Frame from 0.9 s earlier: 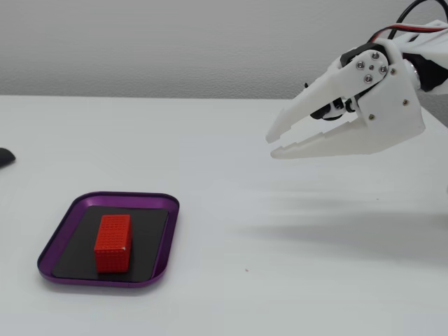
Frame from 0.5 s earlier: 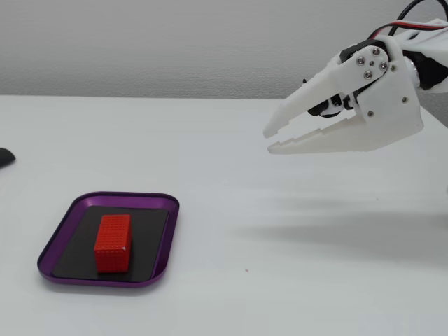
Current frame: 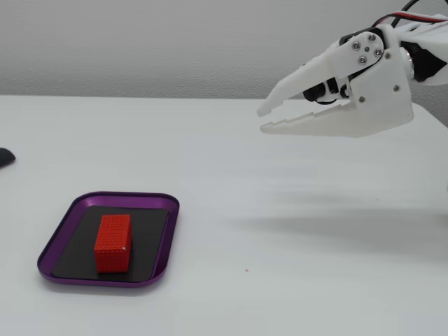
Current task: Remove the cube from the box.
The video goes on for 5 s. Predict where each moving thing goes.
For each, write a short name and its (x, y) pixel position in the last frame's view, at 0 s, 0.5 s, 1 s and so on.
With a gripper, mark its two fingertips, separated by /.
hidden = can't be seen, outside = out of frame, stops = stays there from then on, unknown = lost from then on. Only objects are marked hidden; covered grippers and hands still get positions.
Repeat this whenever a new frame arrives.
red block: (113, 244) (113, 244) (113, 244) (113, 244) (113, 244) (113, 244) (116, 244) (117, 235) (106, 190) hidden (231, 167)
white robot gripper: (259, 115)/(260, 128) (259, 57)/(258, 73) (227, 141)/(234, 153) (173, 175)/(208, 197) (110, 171)/(181, 209) (81, 226)/(154, 254) (94, 225)/(149, 247) (102, 216)/(142, 233) (92, 174)/(129, 193) outside (209, 151)/(246, 171)

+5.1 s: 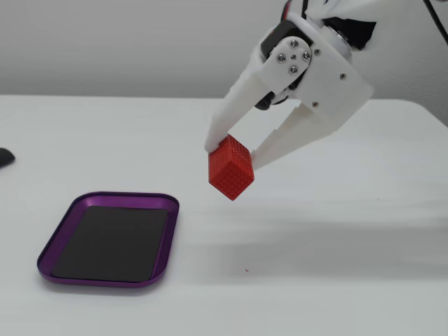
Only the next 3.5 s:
red block: (231, 167) (249, 209) (240, 216) (219, 235) (207, 246) stops
white robot gripper: (209, 151)/(246, 171) (228, 192)/(262, 209) (226, 191)/(258, 209) (219, 177)/(250, 199) (211, 158)/(249, 185) outside (253, 100)/(272, 144) (262, 126)/(272, 151)

